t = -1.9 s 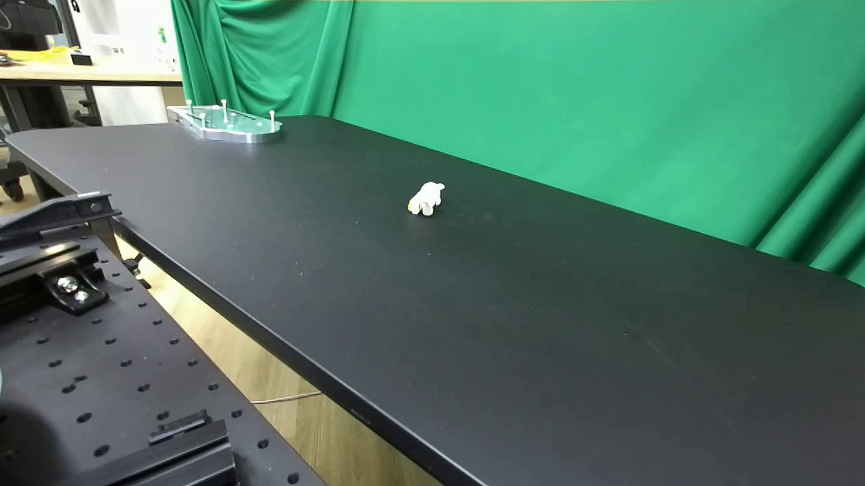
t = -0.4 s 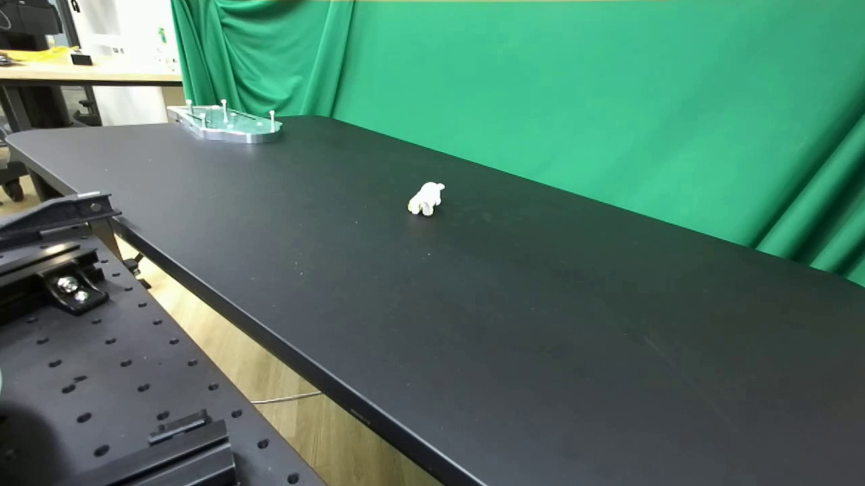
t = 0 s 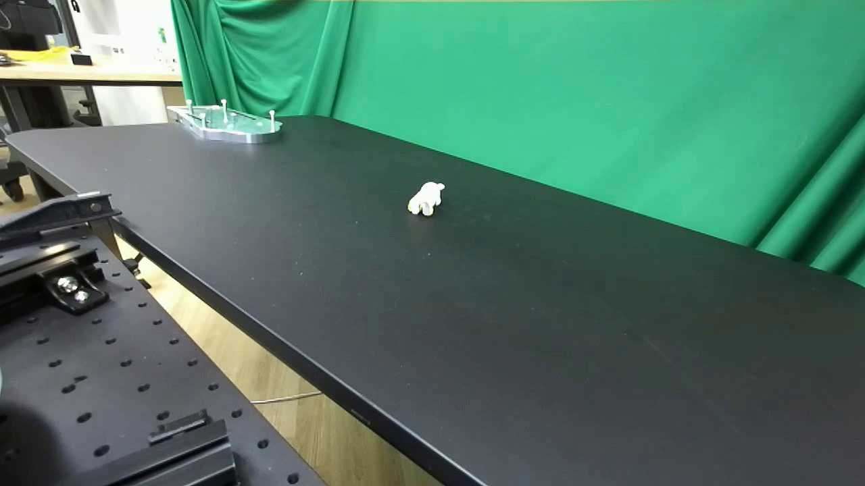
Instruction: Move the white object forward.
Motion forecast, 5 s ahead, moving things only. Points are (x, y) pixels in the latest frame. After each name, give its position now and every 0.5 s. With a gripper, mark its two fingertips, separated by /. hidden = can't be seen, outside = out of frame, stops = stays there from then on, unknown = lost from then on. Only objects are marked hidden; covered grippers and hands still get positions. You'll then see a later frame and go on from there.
gripper: outside outside (499, 13)/(427, 26) (464, 86)/(405, 87) (463, 99)/(404, 95) (458, 150)/(400, 136) (473, 182)/(415, 173) (459, 191)/(404, 183) (452, 200)/(404, 193) (433, 213)/(411, 209) (424, 210)/(420, 210)

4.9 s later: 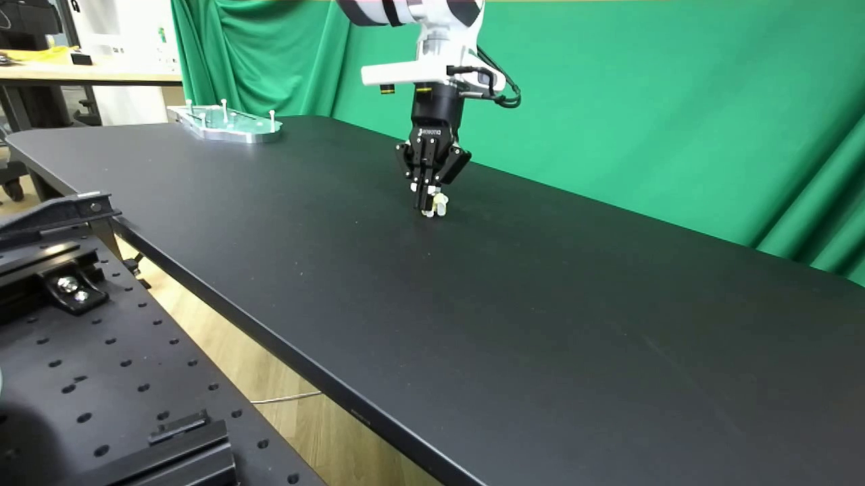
white plush toy: (431, 200) (431, 199) (431, 198) (431, 198) (431, 198) (432, 198) (432, 197) (405, 176) (368, 182) (356, 205) (354, 217)
gripper: (424, 211)/(419, 210) (427, 204)/(419, 203) (455, 191)/(418, 185) (478, 183)/(424, 182) (467, 184)/(416, 187) (450, 199)/(422, 201) (438, 199)/(427, 200) (401, 170)/(400, 170) (348, 171)/(347, 171) (336, 198)/(335, 198) (348, 203)/(334, 197)

